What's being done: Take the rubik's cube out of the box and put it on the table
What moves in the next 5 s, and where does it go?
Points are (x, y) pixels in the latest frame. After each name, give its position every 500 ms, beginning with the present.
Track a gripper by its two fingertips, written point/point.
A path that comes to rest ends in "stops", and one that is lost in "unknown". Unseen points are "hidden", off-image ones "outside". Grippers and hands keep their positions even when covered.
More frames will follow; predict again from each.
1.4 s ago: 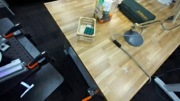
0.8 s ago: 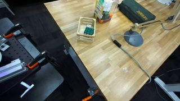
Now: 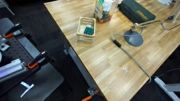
black robot gripper: outside outside outside (78, 9)/(81, 2) (82, 18)/(85, 11) (86, 27)/(89, 20) (87, 29)/(89, 22) (86, 31)/(89, 23) (84, 33)/(88, 25) stops

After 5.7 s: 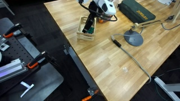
large Rubik's cube: (89, 31) (89, 31) (89, 31) (89, 31) (89, 31) (90, 31) (91, 30) (88, 26) (81, 15) (75, 16) (69, 16)
black robot gripper: (84, 33)/(88, 24) (84, 32)/(88, 24) (84, 32)/(88, 24) (84, 32)/(87, 24) (85, 33)/(88, 25) (86, 32)/(89, 25) (87, 30)/(90, 25) (84, 25)/(87, 21) (77, 13)/(80, 9) (71, 15)/(74, 10) (66, 16)/(68, 11)

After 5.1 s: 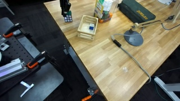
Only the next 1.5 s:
black robot gripper: (64, 16)/(66, 12) (65, 16)/(65, 11) (65, 16)/(64, 11) (67, 13)/(63, 8)

